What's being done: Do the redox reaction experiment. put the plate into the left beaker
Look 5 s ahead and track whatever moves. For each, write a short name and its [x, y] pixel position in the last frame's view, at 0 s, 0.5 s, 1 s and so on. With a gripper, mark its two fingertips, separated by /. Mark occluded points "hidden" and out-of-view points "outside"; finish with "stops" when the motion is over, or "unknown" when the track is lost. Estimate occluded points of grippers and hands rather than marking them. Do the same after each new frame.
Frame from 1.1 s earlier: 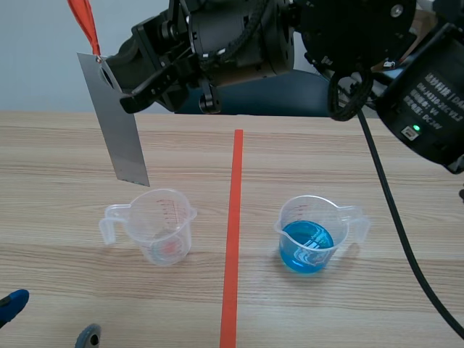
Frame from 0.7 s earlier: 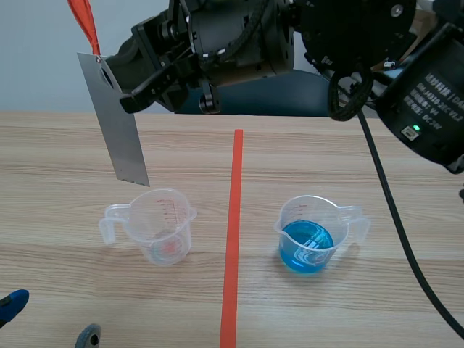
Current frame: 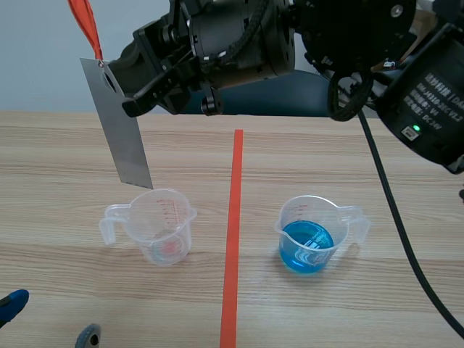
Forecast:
metal plate with red ribbon: [118, 122] [122, 126] [136, 137] [142, 152] [148, 167] [153, 181] [155, 192] [149, 201] [143, 209] [143, 213] [142, 218]
robot's right gripper: [114, 76]/[114, 76] [117, 83]/[117, 82] [134, 95]/[135, 95] [151, 111]/[152, 111] [154, 130]/[155, 130] [147, 145]/[147, 145] [154, 167]/[154, 167] [147, 180]/[147, 180] [142, 183]/[144, 180] [124, 203]/[161, 154] [123, 203]/[161, 153]

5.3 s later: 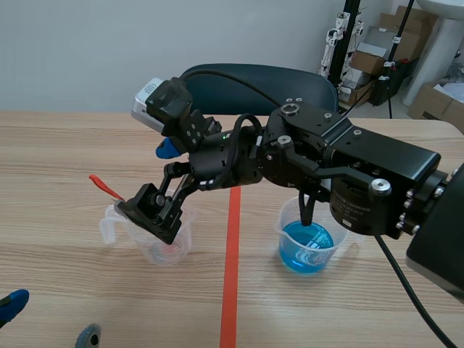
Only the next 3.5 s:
metal plate with red ribbon: [142, 221] [142, 221] [143, 225] [146, 233] stops
robot's right gripper: [123, 203]/[161, 153] [123, 203]/[161, 153] [124, 203]/[161, 154] [133, 222]/[167, 169] [130, 219]/[165, 166] stops

